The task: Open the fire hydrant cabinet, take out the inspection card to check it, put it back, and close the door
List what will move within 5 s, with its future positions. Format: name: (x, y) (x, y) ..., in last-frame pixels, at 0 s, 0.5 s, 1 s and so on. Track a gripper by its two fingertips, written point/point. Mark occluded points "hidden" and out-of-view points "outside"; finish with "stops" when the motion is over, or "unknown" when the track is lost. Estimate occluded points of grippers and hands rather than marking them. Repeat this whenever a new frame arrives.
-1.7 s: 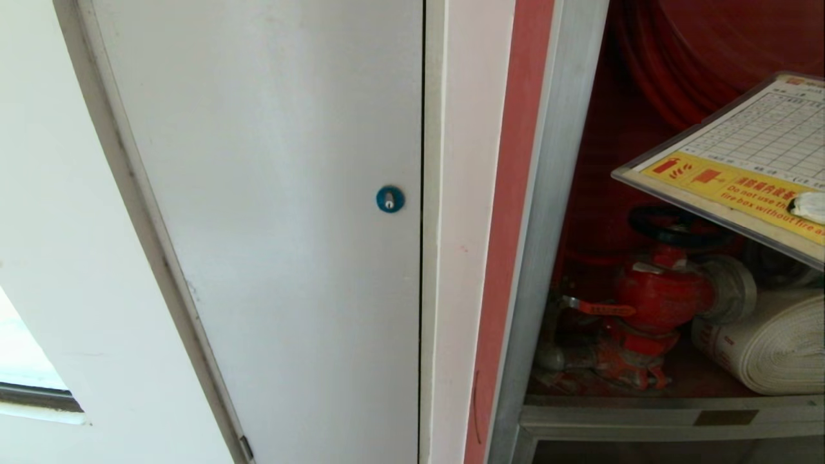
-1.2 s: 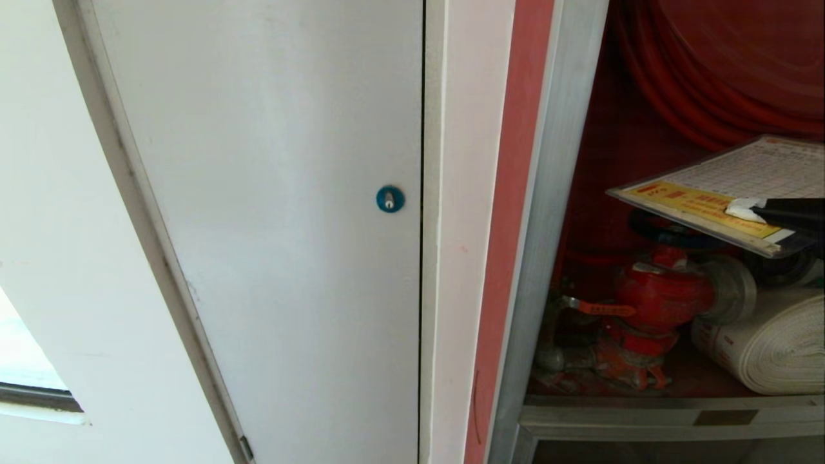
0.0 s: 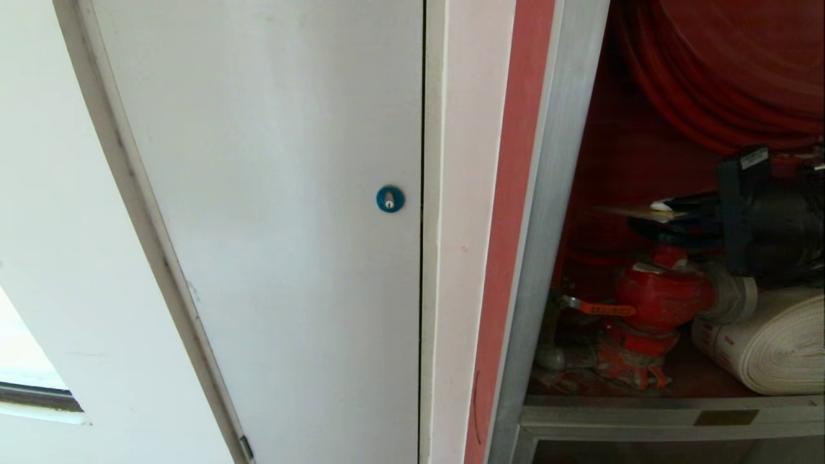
laminated inspection card: (690, 208) (677, 208) (670, 210) (668, 217) (668, 225) stops
right gripper: (651, 205)/(654, 213) (637, 204)/(639, 213) (629, 204)/(630, 213) (626, 197)/(630, 231) (625, 194)/(633, 258) (652, 203)/(668, 284) (716, 263)/(735, 319) (714, 287)/(728, 314) (661, 268)/(666, 278) (644, 261)/(649, 270) (626, 255)/(631, 263)

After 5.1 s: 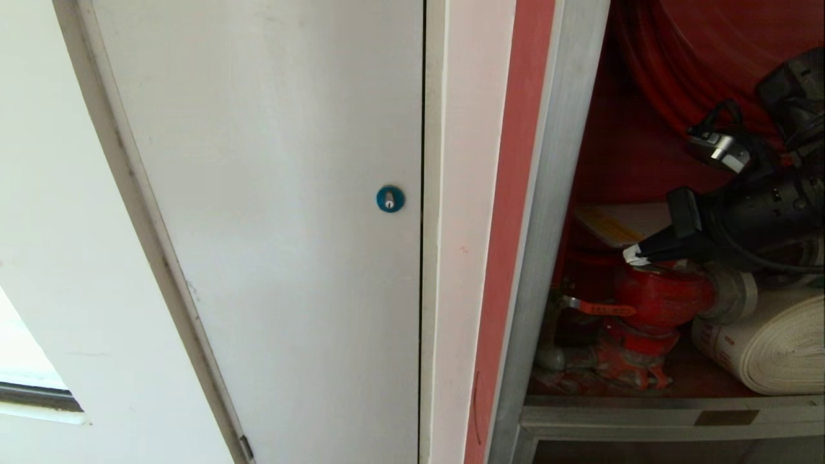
right gripper: (624, 254)/(629, 262) (625, 252)/(630, 260) (652, 264)/(657, 274) outside outside outside outside outside outside outside outside

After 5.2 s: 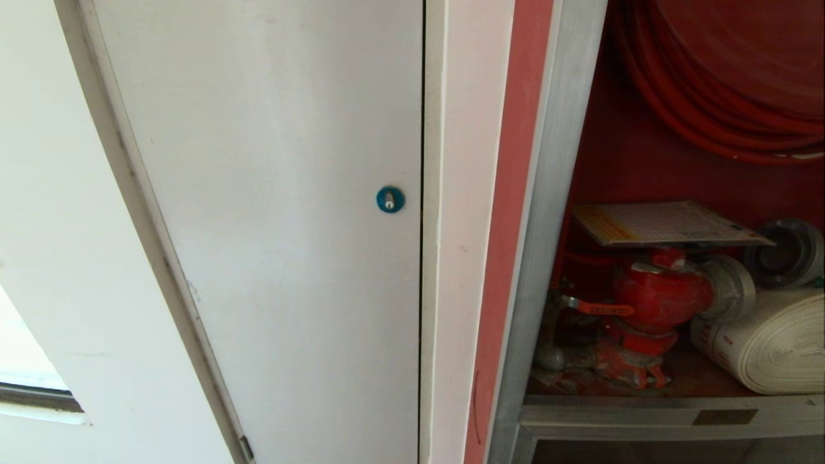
laminated inspection card: (672, 223) (672, 223) (672, 223) (651, 214) (613, 196) (583, 181) (561, 170) (554, 167) stops
frosted glass cabinet door: hidden hidden hidden hidden hidden (815, 277) (808, 234) (804, 214) (802, 207) stops

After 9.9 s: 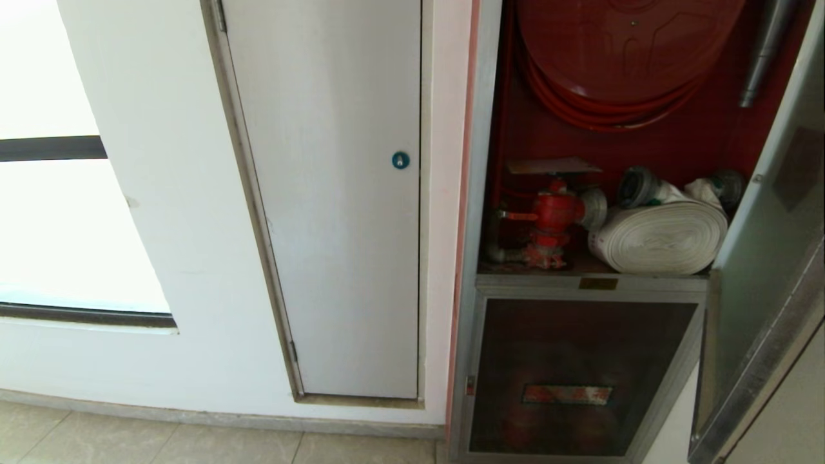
frosted glass cabinet door: (789, 187) (752, 157) (693, 138) (657, 128) (648, 125) stops
right gripper: outside (772, 149)/(774, 156) (662, 124)/(662, 132) (604, 133)/(604, 140) (602, 156)/(602, 163) (683, 166)/(680, 174) (797, 193)/(794, 201) outside outside outside outside

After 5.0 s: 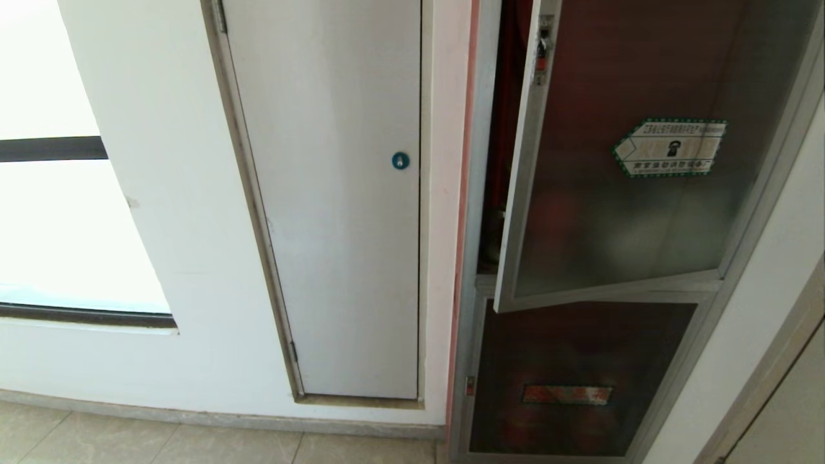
laminated inspection card: hidden hidden hidden hidden hidden hidden (579, 180) (611, 196) (651, 214) (667, 221) (674, 224)
frosted glass cabinet door: (648, 125) (648, 125) (648, 125) (648, 125) (649, 125) (661, 130) (700, 139) (748, 161) (786, 226) (795, 256) (799, 271)

